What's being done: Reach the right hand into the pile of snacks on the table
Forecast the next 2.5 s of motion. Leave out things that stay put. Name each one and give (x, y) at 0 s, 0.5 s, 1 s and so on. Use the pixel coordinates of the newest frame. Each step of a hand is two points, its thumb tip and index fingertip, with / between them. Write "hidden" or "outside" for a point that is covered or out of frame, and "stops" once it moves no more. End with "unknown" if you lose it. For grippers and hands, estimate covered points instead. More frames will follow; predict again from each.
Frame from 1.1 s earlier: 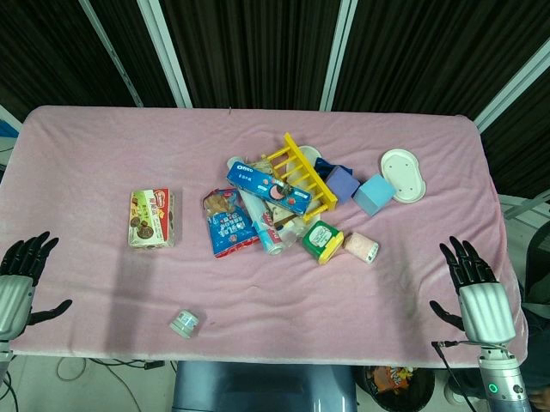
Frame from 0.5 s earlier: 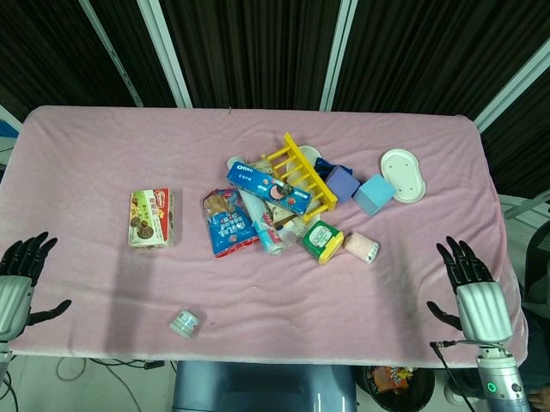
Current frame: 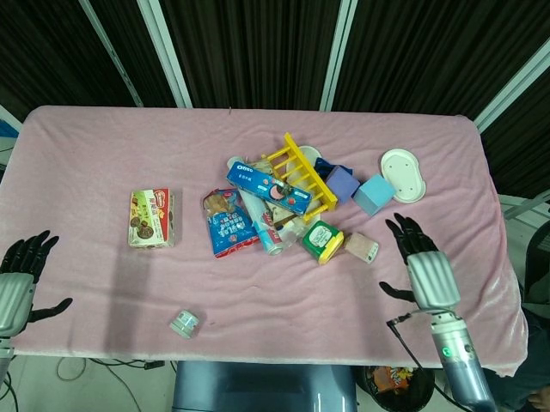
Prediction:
blue Oreo box: (269, 188) (269, 188) (268, 189) (263, 192) (262, 187) (325, 236)
right robot hand: (380, 282)/(386, 220) (292, 220)/(296, 177) (277, 208)/(278, 159) (275, 214)/(272, 178) (279, 217)/(280, 188) (335, 269)/(343, 239)

